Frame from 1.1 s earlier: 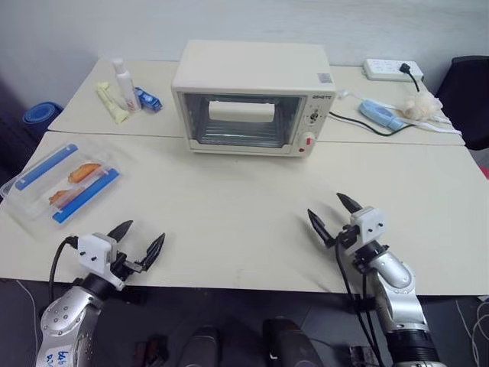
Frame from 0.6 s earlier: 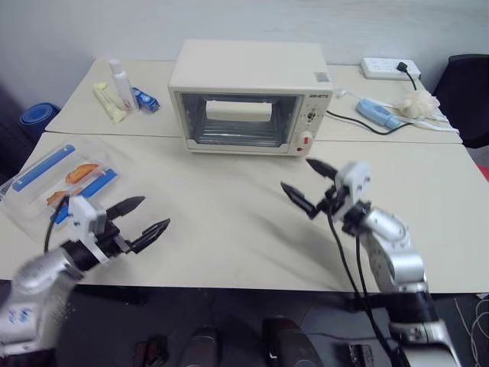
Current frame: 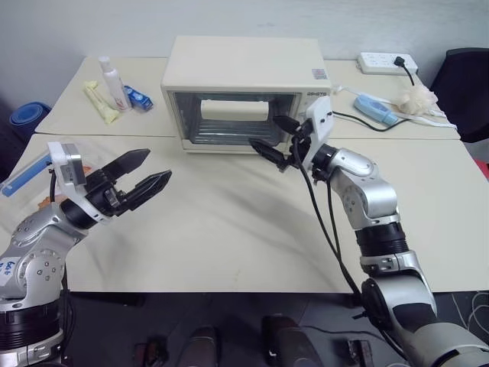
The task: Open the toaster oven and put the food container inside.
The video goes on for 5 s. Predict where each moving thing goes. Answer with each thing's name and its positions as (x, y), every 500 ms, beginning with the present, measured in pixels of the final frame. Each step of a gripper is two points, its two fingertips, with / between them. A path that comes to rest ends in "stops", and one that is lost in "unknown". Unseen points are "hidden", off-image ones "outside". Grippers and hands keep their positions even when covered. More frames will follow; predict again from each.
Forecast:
clear food container with blue clips holding a chicken wing: (61, 182) (61, 182) (61, 182) (61, 182) (61, 182) (61, 182) (66, 179) (79, 172) (91, 164) (167, 159) (232, 159)
glass toaster oven door with white handle: (238, 121) (235, 138) (236, 153) (239, 165) (239, 177) stops
left gripper: (150, 150)/(172, 171) (147, 131)/(161, 142) (161, 125)/(166, 129) (189, 156)/(191, 158) (196, 182)/(198, 184) outside outside outside (52, 156)/(54, 159) (125, 144)/(128, 147) (195, 139)/(197, 143)
right gripper: (273, 118)/(248, 140) (266, 144)/(244, 171) (270, 173)/(252, 205) (299, 189)/(282, 221) (315, 185)/(296, 218) (282, 165)/(266, 207) (271, 161)/(256, 207) (279, 169)/(265, 213) (287, 177)/(273, 218) (307, 187)/(289, 225) (322, 191)/(299, 227)

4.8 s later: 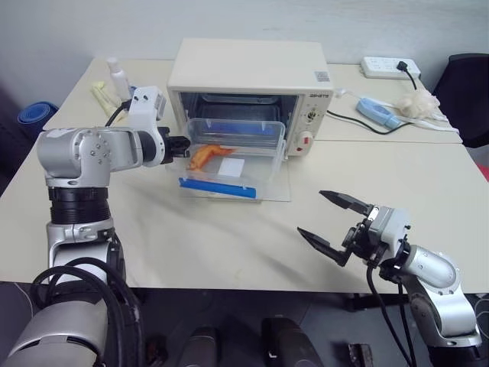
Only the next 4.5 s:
clear food container with blue clips holding a chicken wing: (231, 157) (233, 163) (235, 161) (238, 158) (239, 131) (234, 118) stops
glass toaster oven door with white handle: (239, 177) (239, 177) (239, 177) (239, 177) (239, 177) (239, 177) (239, 177) (231, 172) (235, 134) (236, 119)
left gripper: (189, 139)/(191, 142) (205, 140)/(206, 143) (204, 160)/(206, 163) (204, 180)/(206, 183) (206, 155)/(208, 157) (198, 154)/(200, 156) (165, 173)/(169, 186) (140, 176)/(152, 203) (127, 164)/(145, 191) (123, 177)/(143, 203)
right gripper: (319, 191)/(297, 228) (325, 191)/(301, 225) (289, 194)/(277, 212) (253, 197)/(252, 200) (256, 159)/(255, 162) (262, 149)/(261, 151) (282, 178)/(281, 180) (274, 188)/(274, 190) (287, 159)/(283, 169) (296, 174)/(290, 195)

